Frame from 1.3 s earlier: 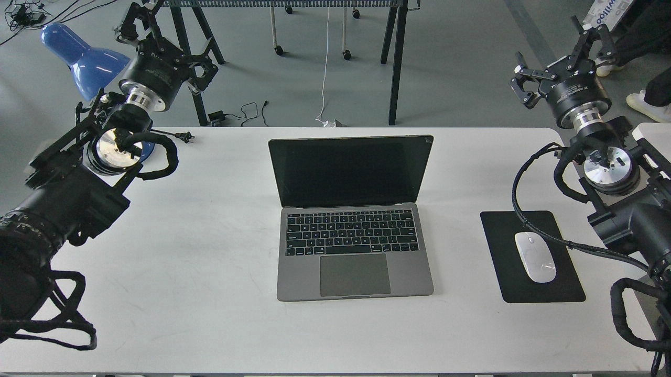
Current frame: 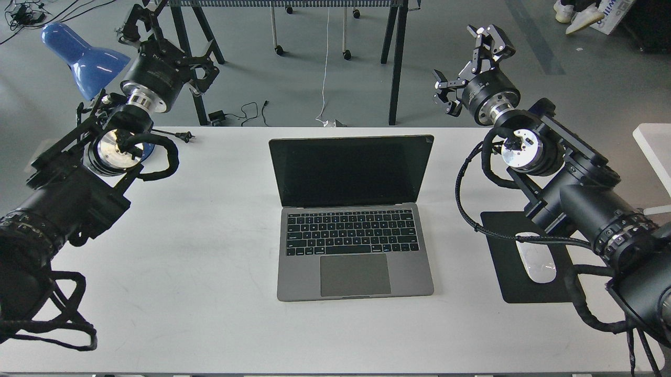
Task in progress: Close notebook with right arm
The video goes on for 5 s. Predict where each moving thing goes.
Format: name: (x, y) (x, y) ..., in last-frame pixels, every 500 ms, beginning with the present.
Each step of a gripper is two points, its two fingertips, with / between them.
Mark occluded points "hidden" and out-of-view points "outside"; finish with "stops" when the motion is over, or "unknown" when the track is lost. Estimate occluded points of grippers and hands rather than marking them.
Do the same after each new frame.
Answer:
grey laptop: (352, 218) (353, 222) (353, 227) (354, 234) (354, 248) stops
robot's right gripper: (465, 33)/(434, 74) (441, 53)/(415, 93) (412, 72)/(389, 113) (419, 89)/(398, 130) (403, 111)/(386, 154) (398, 134)/(385, 177) (388, 183)/(382, 223) (376, 214)/(377, 252) (379, 216)/(380, 253) (377, 216)/(379, 253) (417, 109)/(402, 151)

